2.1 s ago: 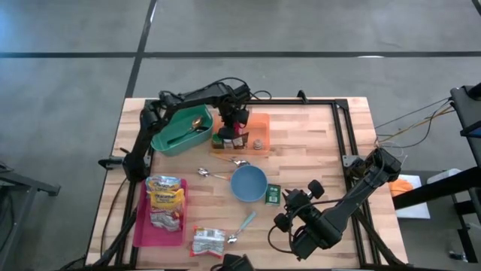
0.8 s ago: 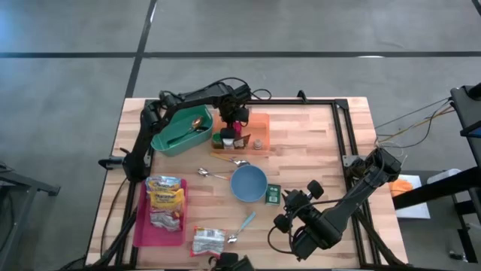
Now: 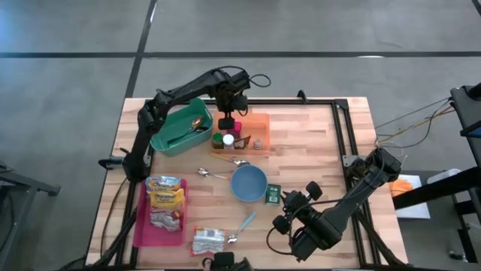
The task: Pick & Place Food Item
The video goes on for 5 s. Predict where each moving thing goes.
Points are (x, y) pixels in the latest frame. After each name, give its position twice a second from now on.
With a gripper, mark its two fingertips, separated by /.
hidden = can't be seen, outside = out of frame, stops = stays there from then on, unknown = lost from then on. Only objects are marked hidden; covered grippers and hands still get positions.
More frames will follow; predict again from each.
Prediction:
robot's left gripper: (230, 110)/(230, 125) (226, 117)/(225, 133) (225, 129)/(224, 146) (228, 126)/(233, 142) (211, 133)/(218, 148) (203, 138)/(209, 152) (203, 146)/(208, 161) stops
robot's right gripper: (281, 195)/(283, 193) (280, 196)/(282, 194) (280, 195)/(282, 193) (274, 187)/(276, 185) (253, 195)/(254, 190) (248, 211)/(243, 200) (252, 225)/(245, 216) (253, 227)/(247, 220) (249, 224)/(249, 222) (252, 226)/(252, 224) (250, 220)/(250, 219)

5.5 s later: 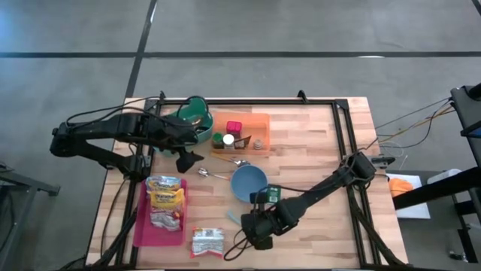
spoon with light blue handle: (241, 225) (240, 225) (239, 225) (238, 225) (238, 224) hidden hidden hidden hidden (242, 210) (240, 202)
robot's left gripper: (199, 141)/(204, 158) (198, 142)/(203, 158) (197, 147)/(202, 163) (200, 147)/(205, 163) (200, 148)/(205, 165) (200, 148)/(204, 165) (200, 149)/(204, 166) (200, 150)/(204, 166) (199, 156)/(204, 171) (216, 174)/(218, 187) (221, 187)/(219, 199)
robot's right gripper: (249, 220)/(249, 220) (248, 225)/(248, 222) (243, 228)/(242, 217) (239, 229)/(238, 224) (231, 229)/(231, 221) (229, 230)/(228, 219) (230, 228)/(229, 222) (232, 225)/(232, 223) (238, 226)/(238, 224) (233, 209)/(233, 208) (230, 200)/(231, 199)

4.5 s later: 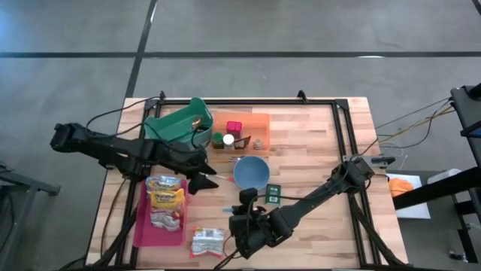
spoon with light blue handle: (242, 210) (240, 202) (236, 195) (234, 193) (233, 192) (233, 192) (233, 193) (234, 194) (234, 183) (232, 172) (226, 169)
robot's left gripper: (216, 174)/(218, 187) (221, 187)/(219, 199) (226, 188)/(226, 199) (229, 189)/(228, 197) (229, 190)/(228, 196) (228, 191)/(228, 196) (228, 194)/(228, 195) (228, 194)/(228, 195) (224, 177)/(223, 178) (221, 171)/(221, 172) (217, 172)/(217, 174)
robot's right gripper: (233, 209)/(233, 208) (230, 200)/(231, 199) (229, 193)/(229, 191) (229, 193)/(229, 191) (228, 191)/(229, 189) (226, 190)/(226, 189) (226, 191)/(226, 189) (226, 198)/(230, 186) (244, 199)/(255, 188) (257, 195)/(268, 184) (250, 185)/(262, 175)

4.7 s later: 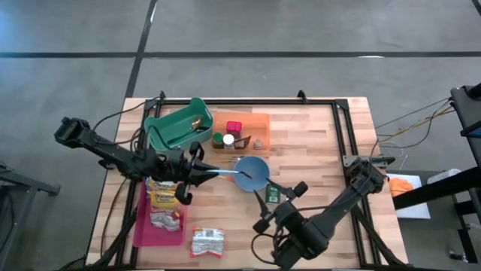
spoon with light blue handle: (229, 172) (224, 167) (208, 166) (204, 166) (212, 170) (222, 180) (226, 184) (228, 186) (230, 188) (231, 190) (232, 195)
robot's left gripper: (218, 172)/(218, 173) (214, 167)/(213, 169) (198, 164)/(197, 166) (196, 166)/(196, 167) (204, 169)/(204, 171) (219, 179)/(218, 181) (217, 182)/(216, 184) (222, 187)/(221, 189) (225, 189)/(225, 191) (229, 190)/(225, 197) (233, 190)/(224, 206)
robot's right gripper: (255, 190)/(267, 179) (238, 189)/(248, 177) (206, 216)/(211, 199) (220, 202)/(223, 184) (252, 190)/(255, 173) (233, 190)/(238, 173) (230, 193)/(235, 175) (228, 189)/(231, 171) (228, 188)/(229, 181) (228, 189)/(228, 188) (226, 191)/(226, 190)

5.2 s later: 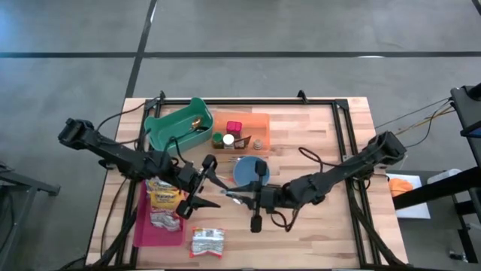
spoon with light blue handle: (232, 196) (230, 198) (228, 196) (228, 196) (229, 196) (232, 191) (231, 185) hidden hidden hidden hidden
robot's left gripper: (229, 191)/(220, 208) (226, 192)/(217, 210) (233, 189)/(226, 207) (234, 195)/(231, 203) (234, 196)/(233, 197) (234, 192)/(234, 192) (224, 176)/(224, 177) (195, 124)/(195, 125) (189, 118)/(189, 118) (193, 127)/(193, 128) (194, 136)/(194, 136)
robot's right gripper: (226, 192)/(226, 191) (225, 194)/(225, 192) (223, 196)/(223, 195) (224, 196)/(224, 195) (224, 198)/(224, 193) (224, 204)/(225, 188) (236, 189)/(239, 174) (252, 187)/(256, 173) (268, 181)/(270, 167) stops

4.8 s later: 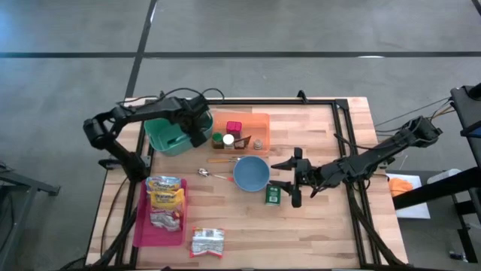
robot's left gripper: (195, 132)/(195, 133) (194, 138)/(194, 138) (194, 137)/(194, 138) (193, 137)/(194, 138) (190, 133)/(194, 139) (186, 125)/(192, 133) (197, 147)/(200, 155) (204, 160)/(207, 165) (212, 171)/(212, 177) (215, 175)/(214, 181) (216, 173)/(213, 184)

